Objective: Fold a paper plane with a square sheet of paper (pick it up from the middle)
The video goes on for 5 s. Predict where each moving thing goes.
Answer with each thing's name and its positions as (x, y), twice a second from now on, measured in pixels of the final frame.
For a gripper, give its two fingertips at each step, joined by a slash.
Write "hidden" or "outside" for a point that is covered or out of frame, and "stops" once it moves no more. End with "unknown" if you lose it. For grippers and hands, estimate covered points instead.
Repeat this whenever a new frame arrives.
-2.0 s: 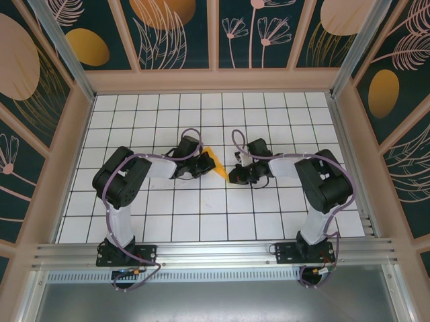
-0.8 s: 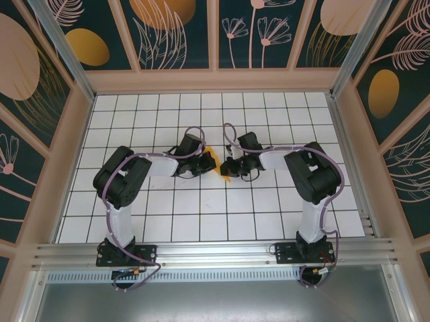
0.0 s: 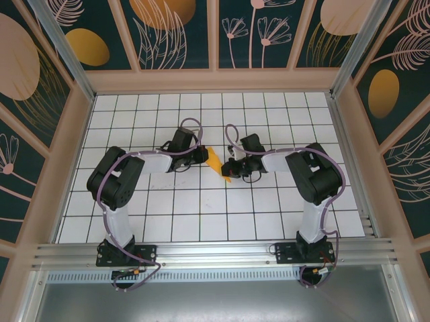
robot's left gripper: (206, 155)/(207, 155) (207, 159)/(208, 159) (205, 156)/(205, 156) (196, 149)/(196, 149) (183, 141)/(184, 141) (210, 157)/(210, 157) (218, 167)/(219, 167) (209, 161)/(209, 161) (189, 148)/(189, 148) (184, 142)/(189, 140) (201, 152)/(215, 148)
robot's right gripper: (222, 174)/(222, 174) (222, 174)/(222, 174) (222, 175)/(223, 175) (222, 175)/(223, 175) (222, 175)/(223, 175) (222, 175)/(223, 175) (222, 175)/(223, 175) (222, 175)/(223, 175) (222, 175)/(222, 175) (219, 164)/(228, 165) (244, 151)/(259, 156)

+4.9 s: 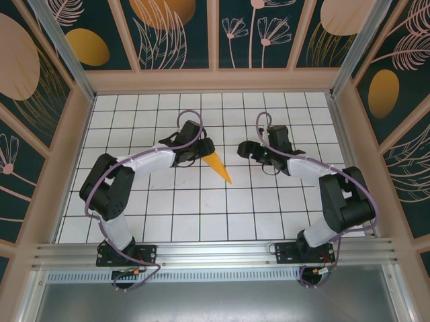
orange folded paper: (213, 161) (213, 161) (211, 163) (206, 167) (207, 164) (221, 154) (225, 156) (224, 161) (224, 167) stops
robot's left gripper: (198, 152)/(210, 147) (213, 157)/(225, 154) (208, 162)/(215, 160) (206, 163)/(209, 162) (207, 160)/(208, 159) (221, 144)/(222, 144) (226, 153)/(227, 153) (216, 166)/(217, 166) (214, 165)/(214, 165) (211, 166)/(212, 166) (209, 168)/(210, 167)
robot's right gripper: (239, 149)/(254, 153) (253, 149)/(268, 156) (253, 149)/(268, 156) (253, 149)/(268, 156) (253, 150)/(268, 157) (254, 147)/(268, 154) (251, 152)/(255, 154) (234, 161)/(238, 163) (227, 160)/(232, 162) (227, 165)/(234, 167) (224, 166)/(232, 169)

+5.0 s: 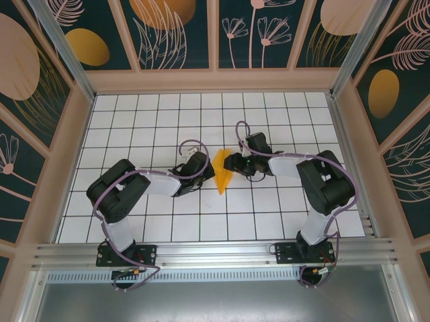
orange folded paper: (223, 168) (223, 168) (222, 169) (222, 170) (222, 171) (222, 172) (223, 171) (227, 166) (230, 162) (233, 159) (234, 160)
robot's left gripper: (209, 168)/(210, 167) (209, 168)/(210, 168) (209, 168)/(210, 168) (209, 170)/(209, 170) (209, 170)/(209, 170) (210, 170)/(210, 169) (210, 170)/(210, 170) (211, 169)/(211, 169) (202, 168)/(208, 164) (184, 167)/(196, 159) (183, 170)/(196, 161)
robot's right gripper: (225, 166)/(232, 169) (224, 169)/(232, 172) (220, 173)/(228, 176) (217, 172)/(225, 175) (218, 173)/(225, 176) (217, 176)/(226, 180) (215, 177)/(226, 180) (222, 176)/(228, 177) (229, 171)/(230, 171) (237, 165)/(238, 165) (234, 165)/(240, 165)

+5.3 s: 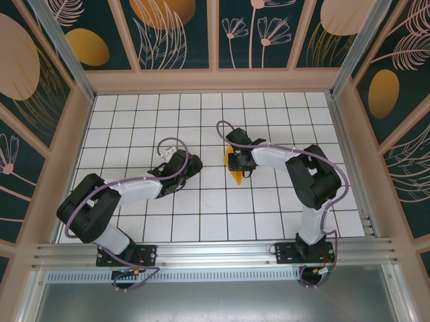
orange folded paper: (234, 161) (233, 158) (233, 145) (235, 134) stops
robot's left gripper: (182, 170)/(196, 162) (181, 170)/(196, 161) (179, 171)/(196, 161) (179, 171)/(197, 161) (180, 172)/(198, 162) (180, 161)/(198, 151) (151, 141)/(172, 130) (105, 158)/(127, 145) (107, 153)/(131, 146) (114, 149)/(138, 145) (114, 148)/(137, 144)
robot's right gripper: (234, 166)/(240, 166) (233, 165)/(240, 164) (235, 151)/(236, 151) (238, 138)/(239, 138) (237, 139)/(240, 139) (231, 130)/(245, 131) (258, 105)/(281, 111) (305, 137)/(326, 149) (299, 142)/(322, 150) (291, 144)/(314, 148) (291, 143)/(313, 147)

